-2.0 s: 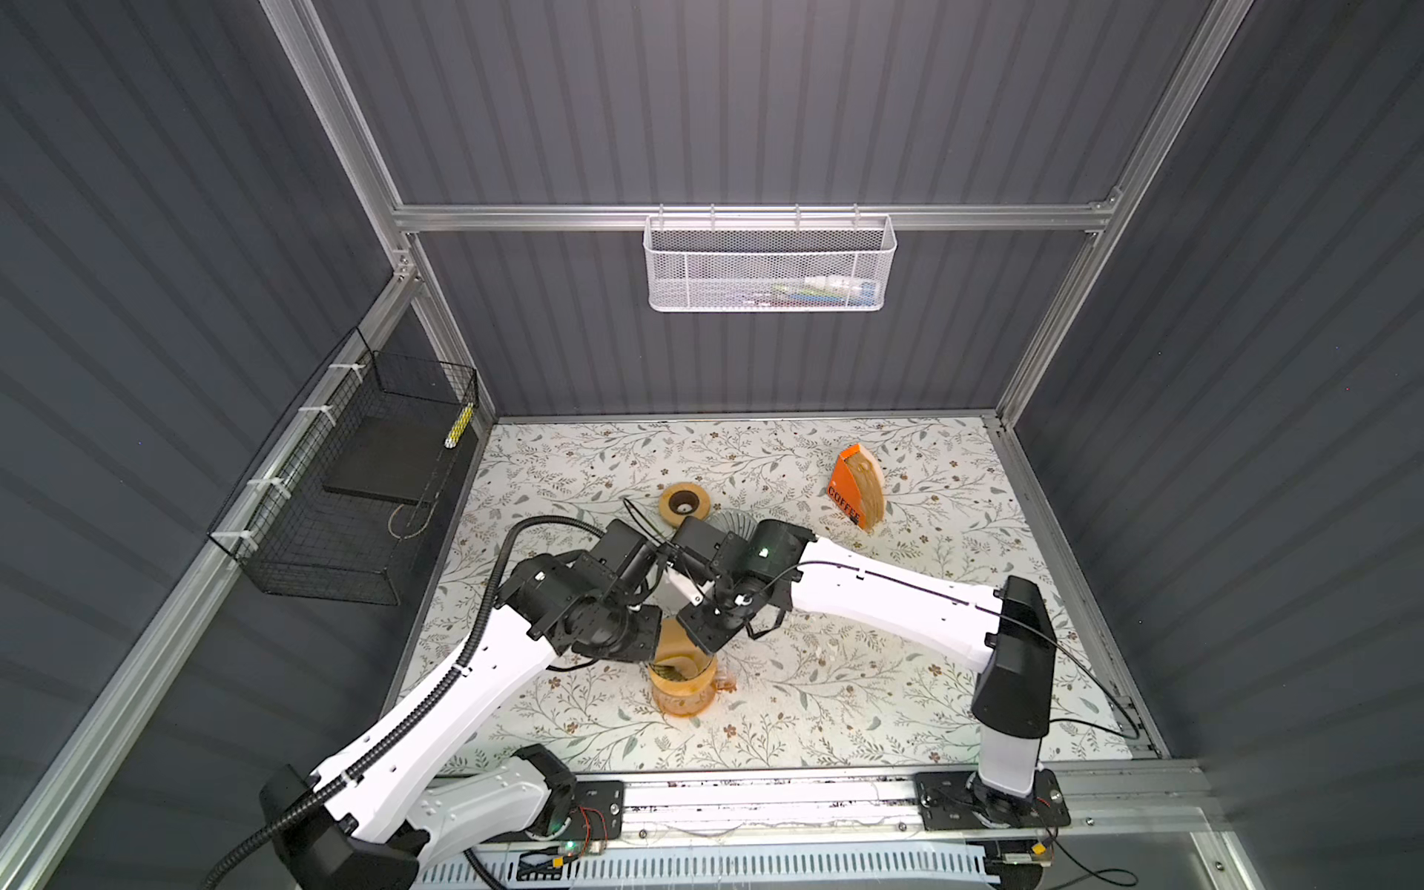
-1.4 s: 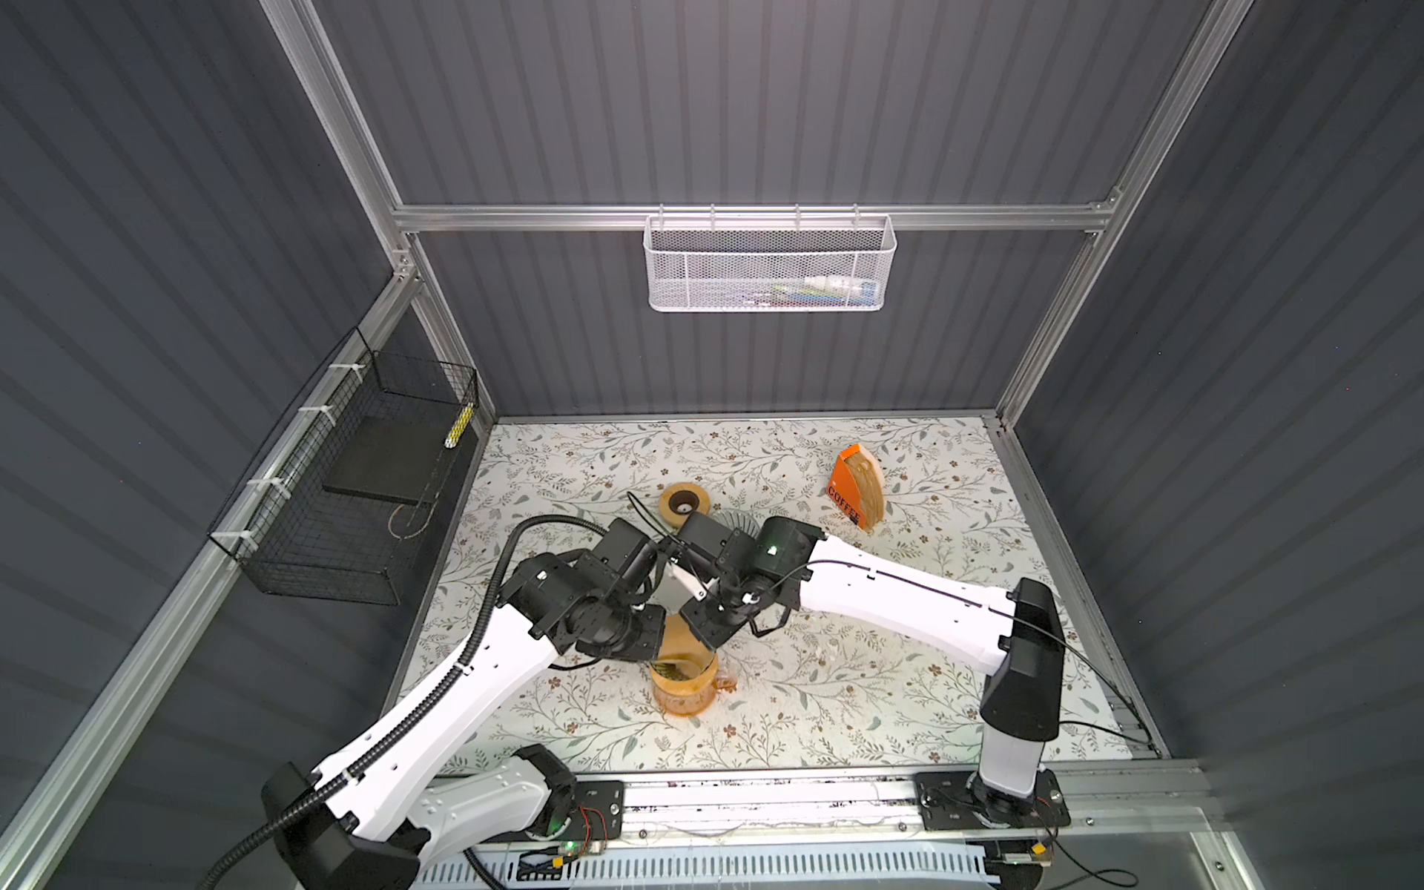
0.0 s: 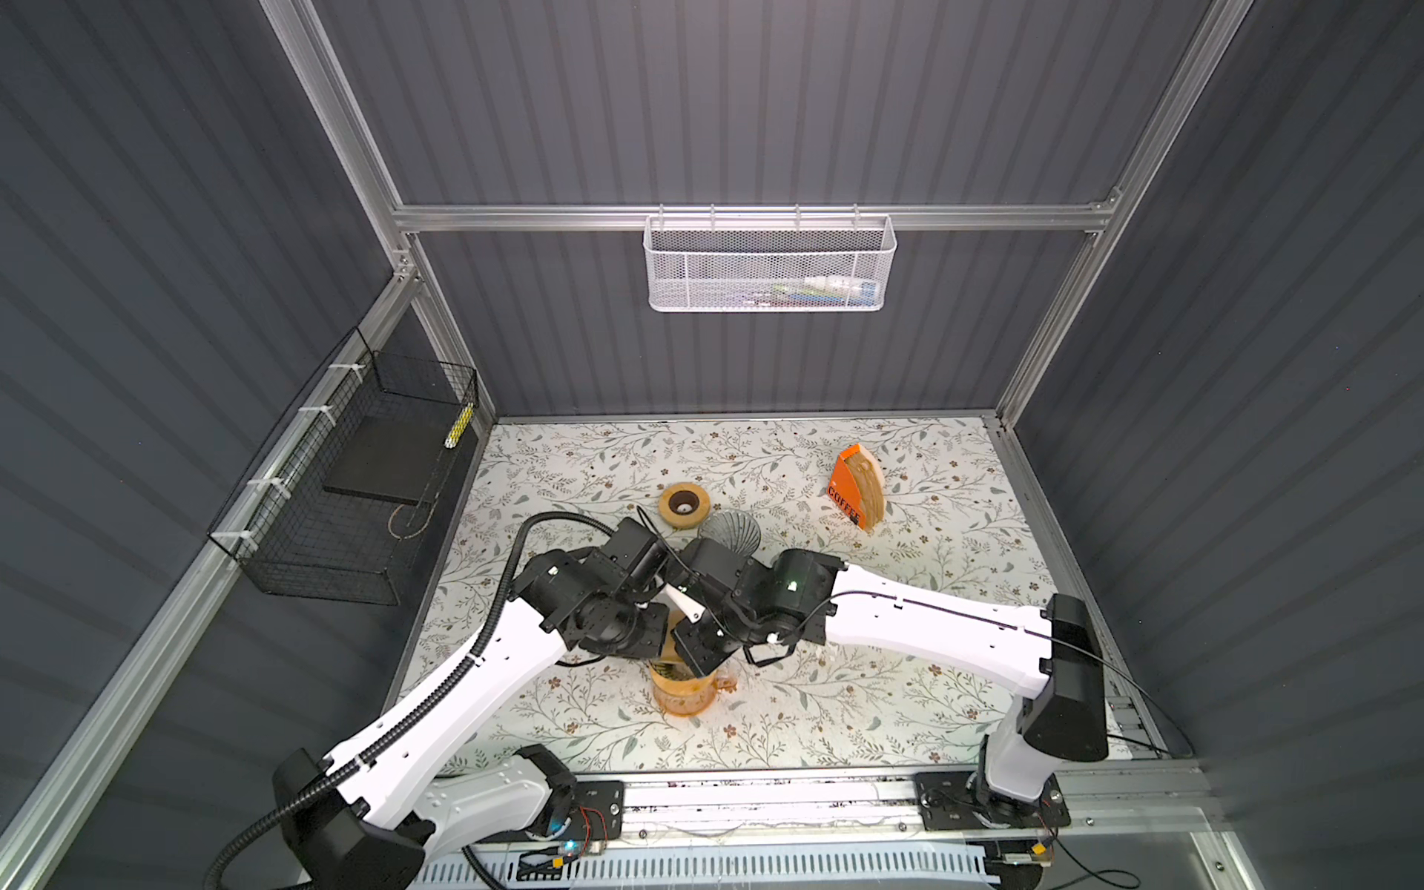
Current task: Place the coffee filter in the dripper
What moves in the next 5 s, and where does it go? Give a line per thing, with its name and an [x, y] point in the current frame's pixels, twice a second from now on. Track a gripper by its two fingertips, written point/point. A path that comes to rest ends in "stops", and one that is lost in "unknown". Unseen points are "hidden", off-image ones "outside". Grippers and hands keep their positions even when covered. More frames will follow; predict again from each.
robot's right gripper: [678, 654]/[682, 651] [681, 659]/[685, 657] [685, 673]/[689, 671] [688, 668]/[692, 665] [696, 643]/[703, 638] stops

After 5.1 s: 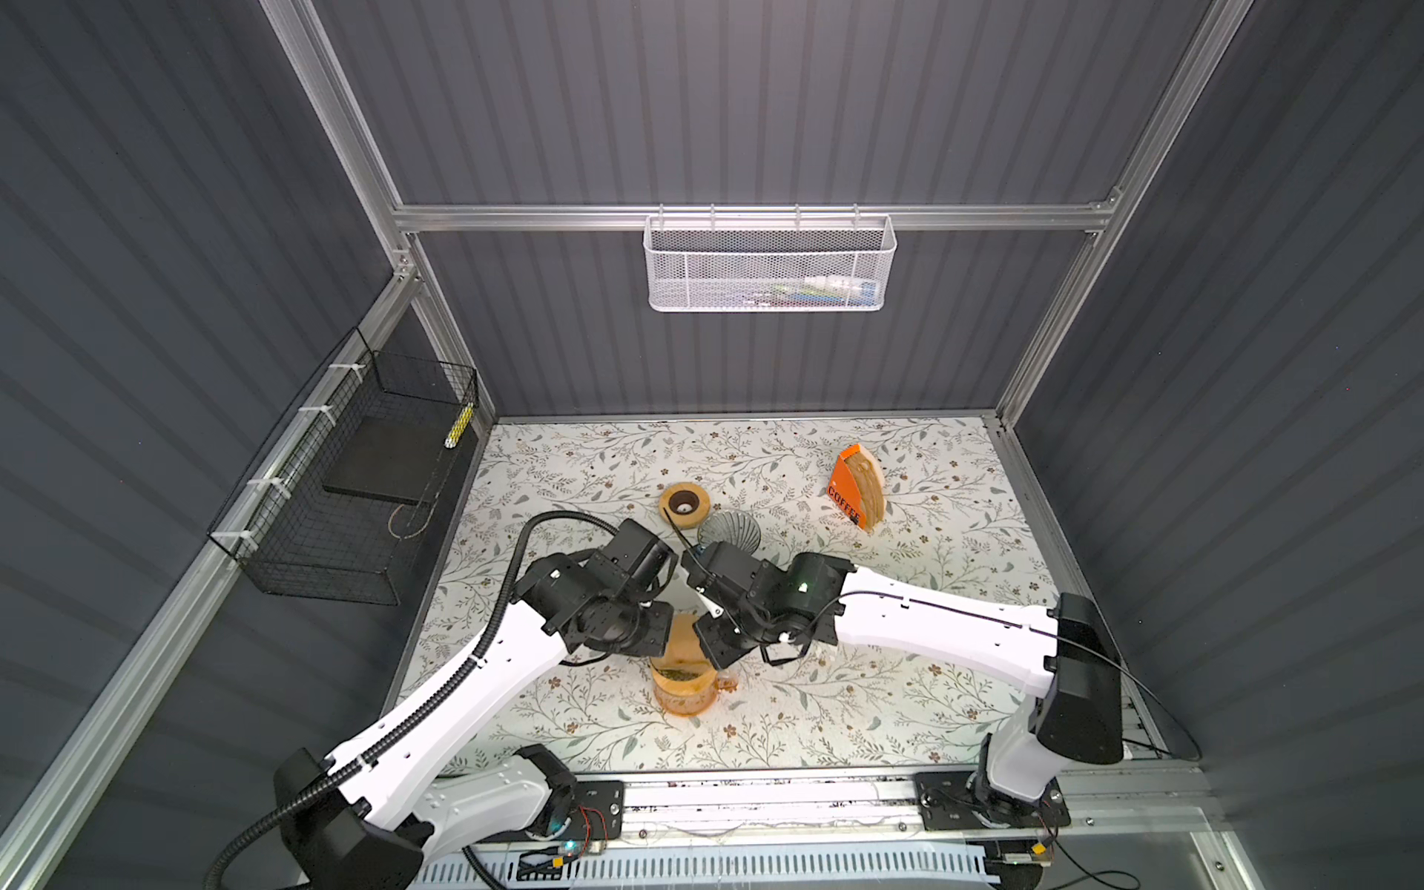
robot's left gripper: [652, 638]/[653, 638] [654, 638]/[655, 638] [654, 638]/[655, 638] [656, 632]/[656, 632] [660, 611]/[664, 612] [682, 563]/[687, 563] [651, 528]/[657, 526] [619, 517]/[632, 509] [622, 532]/[635, 524] stops
robot's right gripper: [703, 644]/[708, 641] [701, 644]/[706, 641] [701, 643]/[706, 640] [700, 639]/[707, 635] [706, 620]/[717, 614] [724, 571]/[735, 568] [717, 556]/[729, 552] [705, 569]/[720, 563] [704, 591]/[718, 585] [702, 603]/[716, 596] [692, 599]/[706, 592]

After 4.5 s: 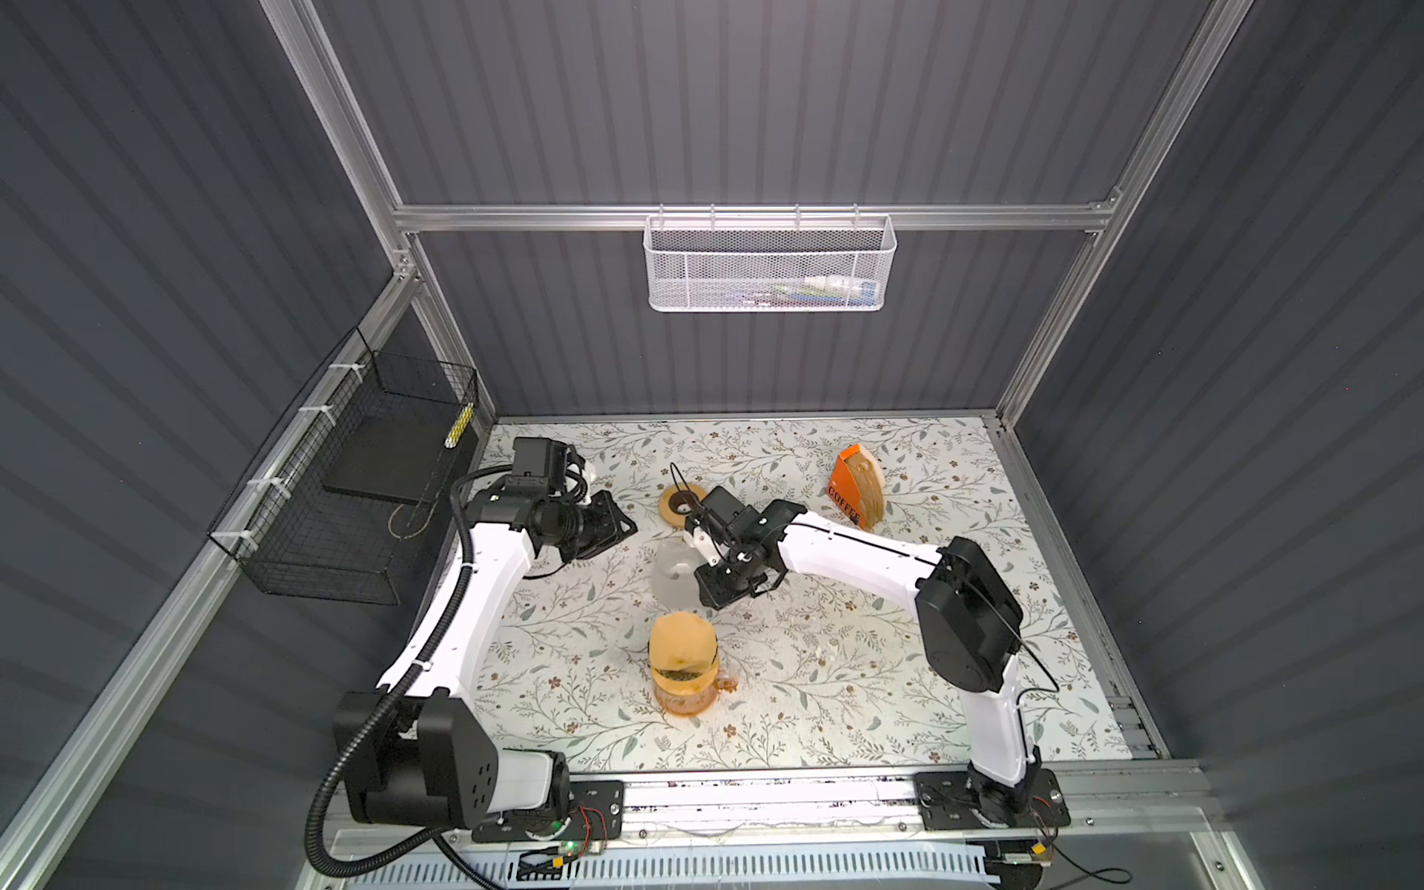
clear glass carafe: [681, 576] [681, 575] [681, 575] [680, 573] [676, 561] [678, 544] [705, 532] [743, 548] [782, 599] [788, 627] [776, 629]
robot's right gripper: [702, 603]/[716, 595] [692, 599]/[706, 591] [696, 600]/[704, 595] [698, 597]/[704, 593] [695, 586]/[702, 582] [697, 567]/[703, 562] [708, 551]/[715, 547] [767, 573]/[774, 569] [809, 628]/[816, 623] [806, 643]/[813, 639] [795, 647]/[801, 642]

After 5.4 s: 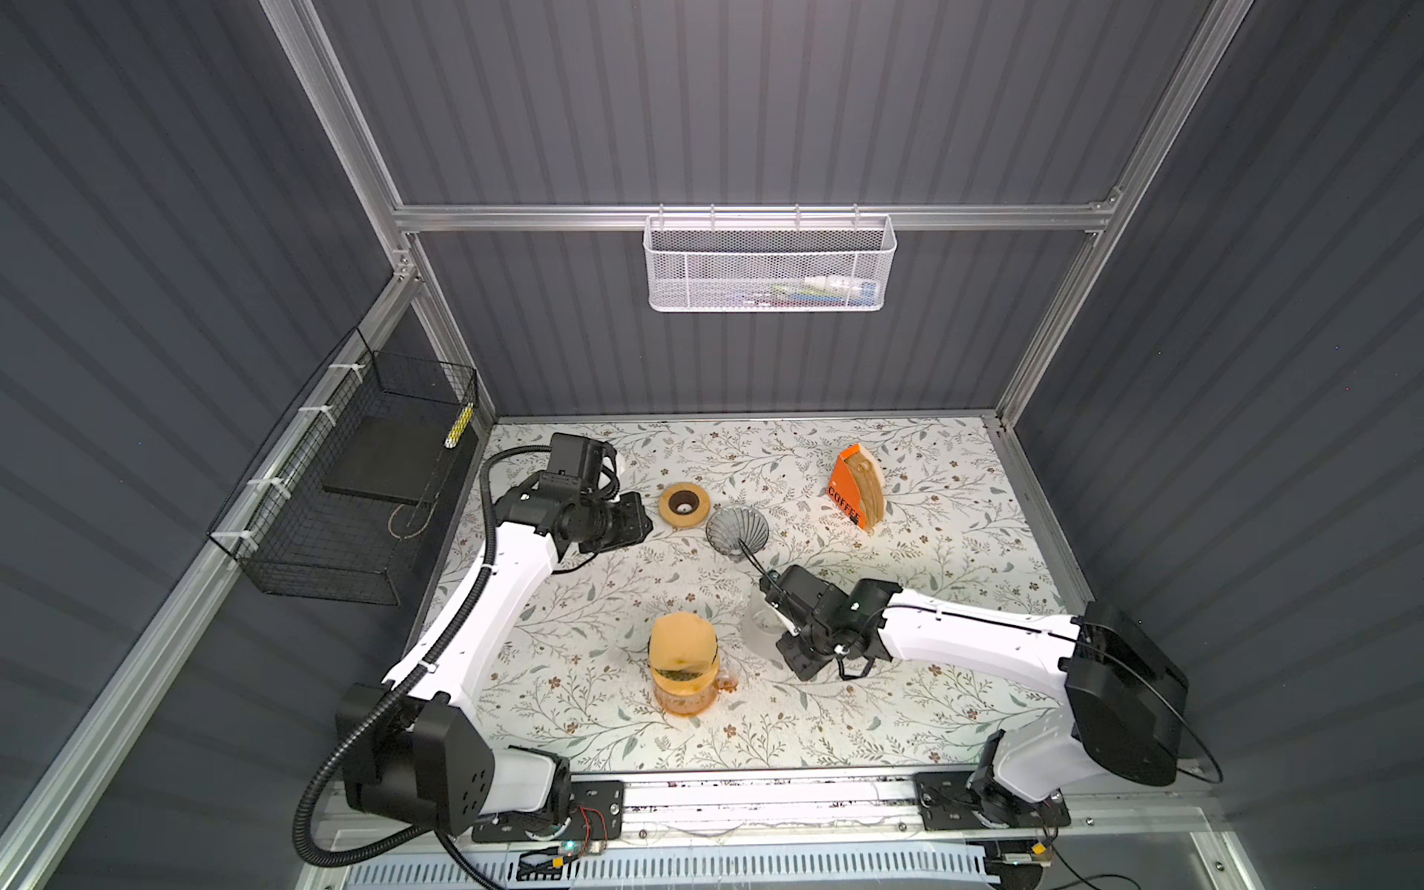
robot's left gripper: [641, 529]/[652, 526] [640, 530]/[651, 527] [640, 532]/[650, 530] [640, 532]/[650, 530] [634, 537]/[657, 530] [641, 526]/[667, 518] [647, 500]/[673, 493] [656, 509]/[679, 503] stops
robot's right gripper: [793, 652]/[799, 647] [791, 653]/[797, 648] [789, 653]/[797, 646] [792, 653]/[803, 644] [799, 646]/[815, 635] [800, 603]/[822, 592] [800, 567]/[823, 560] [797, 557]/[819, 551] stops

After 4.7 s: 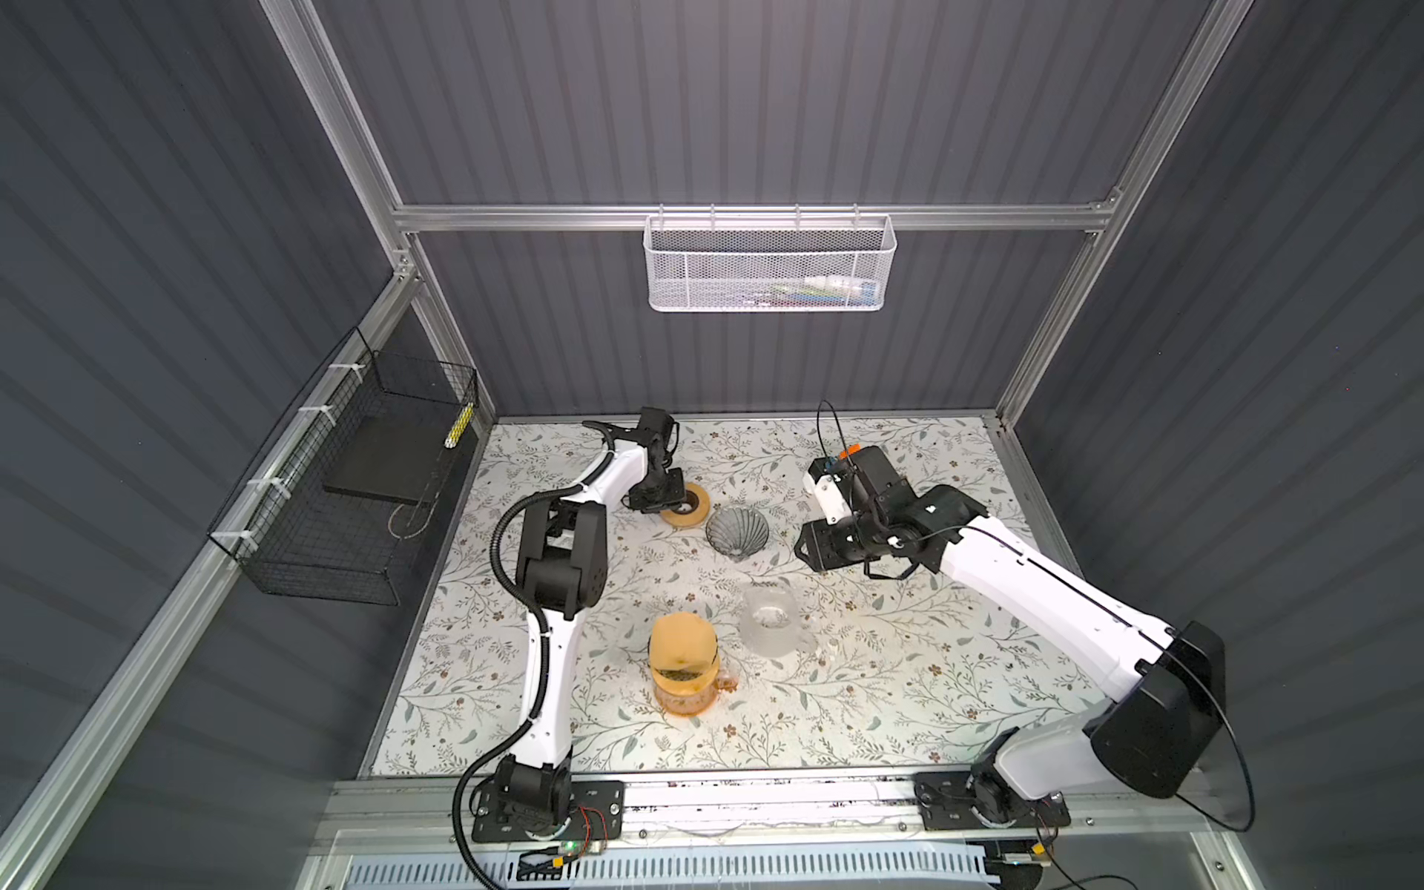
wooden ring holder: [683, 505] [679, 487] [688, 482] [733, 520] [778, 558] [777, 581] [777, 593] stops
robot's left gripper: [660, 509]/[675, 506] [656, 502]/[672, 499] [658, 478]/[675, 474] [714, 506]/[732, 507] [747, 549]/[767, 553] [746, 572]/[765, 577] [747, 583]/[765, 588] stops
robot's right gripper: [796, 552]/[818, 547] [796, 548]/[817, 544] [809, 549]/[831, 545] [824, 548]/[846, 544] [850, 555]/[874, 552] [847, 563]/[871, 561] [843, 566]/[866, 564] stops

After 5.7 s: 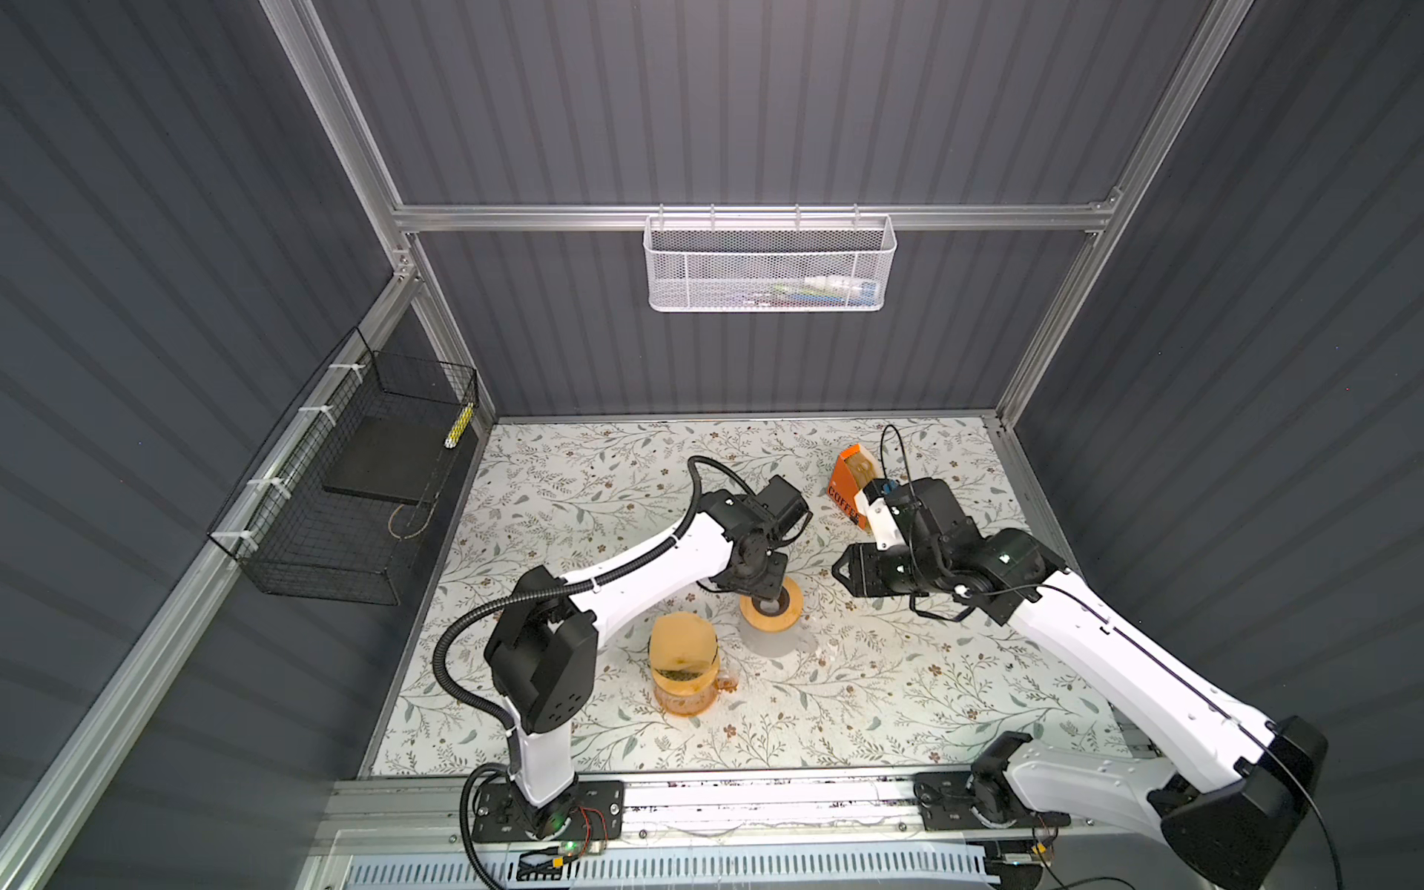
grey ribbed glass dripper: hidden hidden [736, 532] [736, 532] [736, 532] [736, 532] [736, 532] [737, 532] [739, 532] [753, 519] [781, 532]
robot's left gripper: [744, 584]/[767, 590] [751, 555]/[776, 561] [701, 500]/[726, 497] [674, 505]/[697, 499] [674, 515]/[696, 509] stops
robot's right gripper: [834, 571]/[857, 570] [828, 557]/[852, 555] [795, 528]/[819, 528] [766, 543]/[787, 544] [761, 543]/[781, 545] [753, 534]/[772, 536] [751, 537]/[766, 538] [750, 535]/[761, 536] [752, 534]/[756, 535] [768, 509]/[771, 509] [799, 532]/[803, 532]

